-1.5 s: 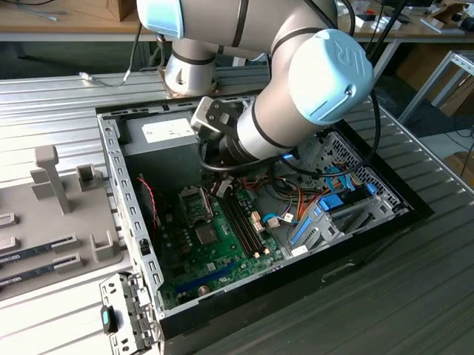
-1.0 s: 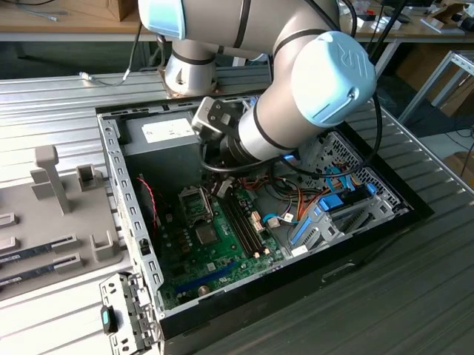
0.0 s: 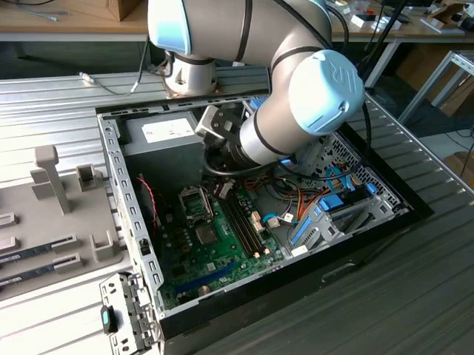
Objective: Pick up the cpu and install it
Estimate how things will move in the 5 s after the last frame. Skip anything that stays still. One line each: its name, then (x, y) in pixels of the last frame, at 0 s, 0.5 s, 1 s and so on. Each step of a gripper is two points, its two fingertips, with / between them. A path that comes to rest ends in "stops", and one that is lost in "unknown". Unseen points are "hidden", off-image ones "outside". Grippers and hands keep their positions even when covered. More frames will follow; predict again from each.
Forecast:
gripper: (212, 182)/(211, 182) (210, 183)/(210, 183) (209, 184)/(209, 184) (210, 179)/(210, 180) (211, 175)/(211, 176) (214, 182)/(214, 182) (217, 191)/(217, 191) (217, 191)/(217, 191) (217, 191)/(217, 191) (220, 194)/(220, 194) (222, 196)/(221, 197)

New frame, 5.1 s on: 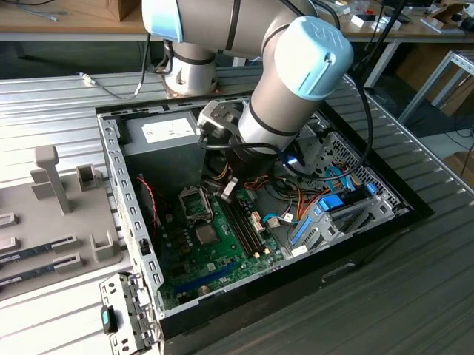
gripper: (222, 196)/(222, 197) (223, 196)/(223, 196) (225, 195)/(225, 195) (227, 194)/(227, 194) (229, 194)/(228, 194) (229, 194)/(229, 194) (232, 193)/(226, 196) (237, 190)/(221, 198) (241, 187)/(217, 199) (240, 188)/(215, 200) (232, 190)/(207, 201)

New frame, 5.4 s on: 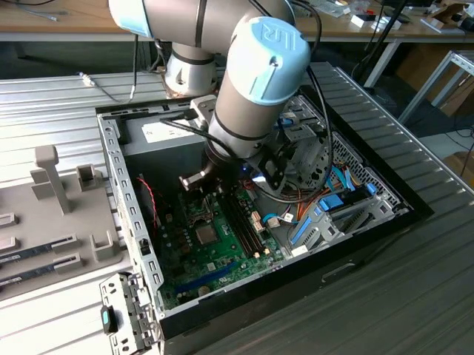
gripper: (222, 190)/(196, 201) (213, 190)/(186, 202) (207, 191)/(179, 202) (207, 192)/(179, 202) (205, 189)/(177, 199) (204, 188)/(175, 197) (204, 189)/(176, 199) stops

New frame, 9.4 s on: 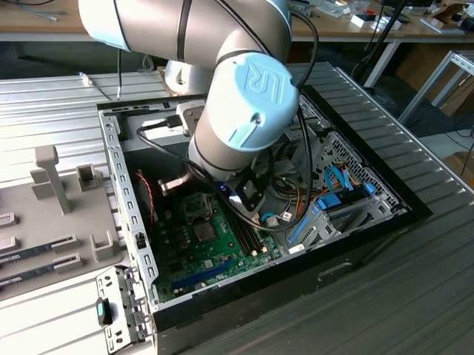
gripper: (203, 188)/(179, 196) (204, 187)/(179, 195) (204, 187)/(180, 195) (205, 187)/(181, 196) (207, 188)/(182, 196) (208, 190)/(183, 198) (210, 192)/(185, 200) (211, 194)/(186, 202) stops

